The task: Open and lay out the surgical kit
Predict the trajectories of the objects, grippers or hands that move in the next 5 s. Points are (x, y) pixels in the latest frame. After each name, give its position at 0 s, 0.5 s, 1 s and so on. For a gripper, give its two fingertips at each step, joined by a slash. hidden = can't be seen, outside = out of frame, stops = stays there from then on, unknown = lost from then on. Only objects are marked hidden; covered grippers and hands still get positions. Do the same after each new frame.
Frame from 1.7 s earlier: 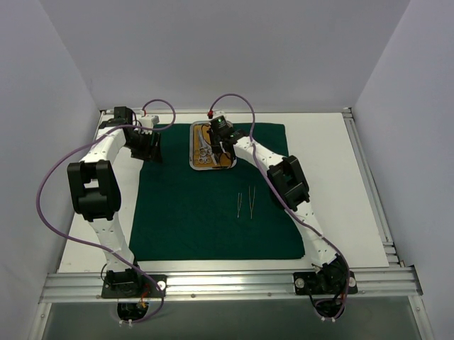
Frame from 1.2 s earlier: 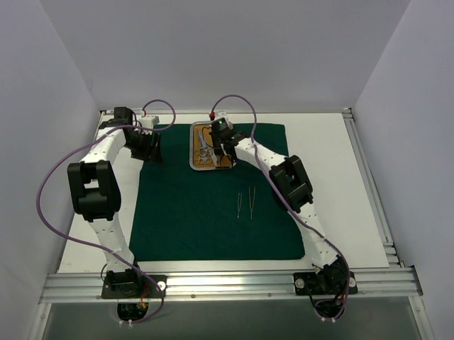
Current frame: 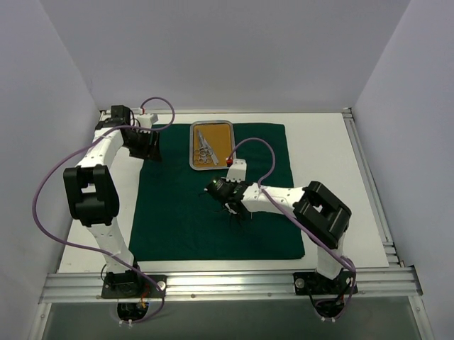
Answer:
steel tweezers: hidden hidden hidden hidden hidden hidden (229, 175) (226, 171) (225, 169) (223, 168) (221, 166)
robot's left gripper: (149, 158)/(161, 160) (149, 158)/(161, 160) (149, 158)/(161, 160) (149, 158)/(161, 161) (149, 158)/(161, 161) (149, 158)/(161, 161) (183, 169)/(192, 176) (214, 177)/(220, 189) (225, 177)/(226, 179) (225, 170)/(225, 170) (225, 169)/(225, 169)
robot's right gripper: (233, 195)/(233, 195) (233, 199)/(233, 199) (232, 198)/(233, 198) (229, 194)/(232, 194) (230, 172)/(232, 172) (229, 176)/(229, 176) (229, 178)/(229, 178) (227, 173)/(227, 173) (225, 169)/(225, 169) (228, 166)/(229, 166) (221, 162)/(225, 163)

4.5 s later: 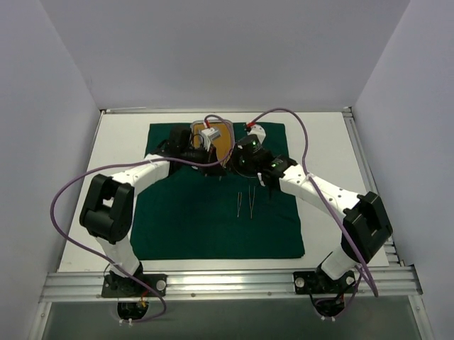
steel tweezers: (223, 168) (221, 166) (220, 166) (221, 171) (224, 183) (225, 198) (228, 206) (231, 203) (229, 202) (229, 202) (228, 196)
robot's left gripper: (226, 173)/(226, 173) (224, 169)/(225, 169) (225, 170)/(225, 170) (225, 170)/(226, 171) (200, 176)/(209, 183) (172, 171)/(184, 176) stops
robot's right gripper: (226, 166)/(228, 166) (221, 163)/(226, 163) (221, 159)/(225, 160) (220, 158)/(221, 158) (224, 169)/(224, 169) (223, 200)/(223, 200) (228, 202)/(228, 202) (230, 198)/(230, 198) (227, 197)/(231, 197) (229, 197)/(230, 197) (228, 192)/(228, 192)

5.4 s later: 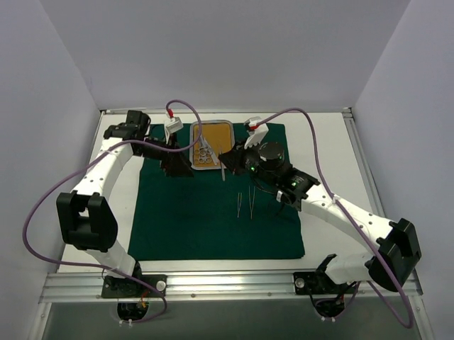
steel tweezers: (222, 166) (216, 166) (214, 166) hidden hidden hidden hidden hidden hidden (228, 198) (230, 204)
robot's left gripper: (192, 164)/(194, 175) (207, 155)/(206, 165) (212, 147)/(212, 153) (216, 151)/(215, 153) (215, 149)/(215, 149) (213, 150)/(213, 150) (214, 152)/(214, 152) (214, 153)/(214, 153) (204, 148)/(217, 153) (190, 148)/(204, 152) (191, 149)/(204, 153)
robot's right gripper: (220, 156)/(220, 156) (213, 158)/(213, 158) (211, 159)/(211, 158) (212, 158)/(212, 158) (211, 158)/(221, 154) (208, 165)/(213, 163) (212, 161)/(213, 161) (212, 161)/(212, 161) (218, 165)/(218, 165) (227, 193)/(227, 193) (229, 202)/(229, 202)

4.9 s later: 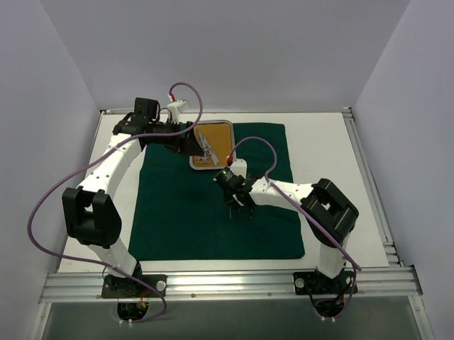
robot's left gripper: (190, 149)/(204, 153) (191, 149)/(204, 153) (191, 149)/(204, 153) (191, 149)/(204, 153) (189, 150)/(202, 155) (154, 147)/(170, 150) (131, 159)/(150, 160) (132, 163)/(151, 163) stops
robot's right gripper: (229, 202)/(229, 202) (231, 202)/(231, 202) (231, 201)/(233, 201) (228, 200)/(234, 200) (221, 186)/(234, 186) (227, 145)/(244, 146) (223, 130)/(225, 130) (205, 142)/(208, 141) (203, 146)/(206, 146) (204, 149)/(206, 149) (205, 149)/(205, 149)

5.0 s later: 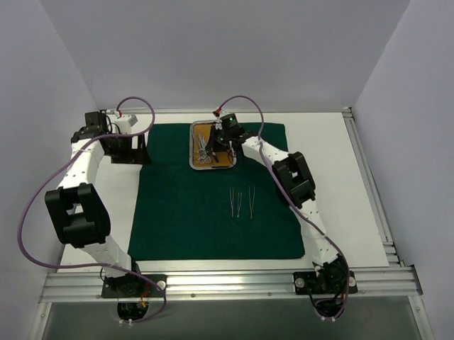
ring-handled steel forceps: (200, 147) (198, 132) (209, 153) (208, 196) (207, 202) stops
robot's right gripper: (205, 149)/(205, 149) (204, 135)/(204, 135) (217, 163)/(217, 163) (215, 206)/(215, 206) (215, 212)/(215, 212) (215, 211)/(215, 211) (210, 206)/(217, 211) (200, 190)/(212, 193) (212, 146)/(216, 146) (209, 147)/(211, 147) (207, 155)/(209, 154)

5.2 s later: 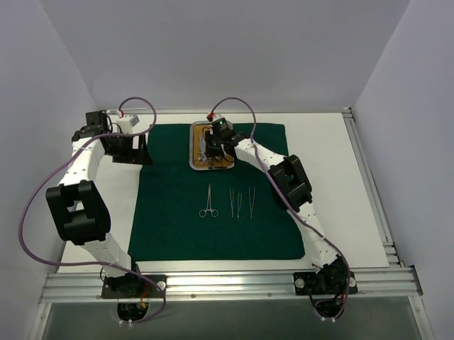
steel surgical scissors: (202, 147) (200, 148) (198, 155) (196, 165) (193, 178) (189, 192) (187, 201) stops
robot's right gripper: (205, 154)/(208, 154) (207, 154)/(207, 154) (209, 147)/(209, 147) (196, 195)/(196, 195) (192, 211)/(192, 211) (194, 214)/(194, 214) (194, 213)/(194, 213) (194, 213)/(195, 213) (195, 210)/(200, 210) (201, 173)/(205, 173) (214, 204)/(214, 204)

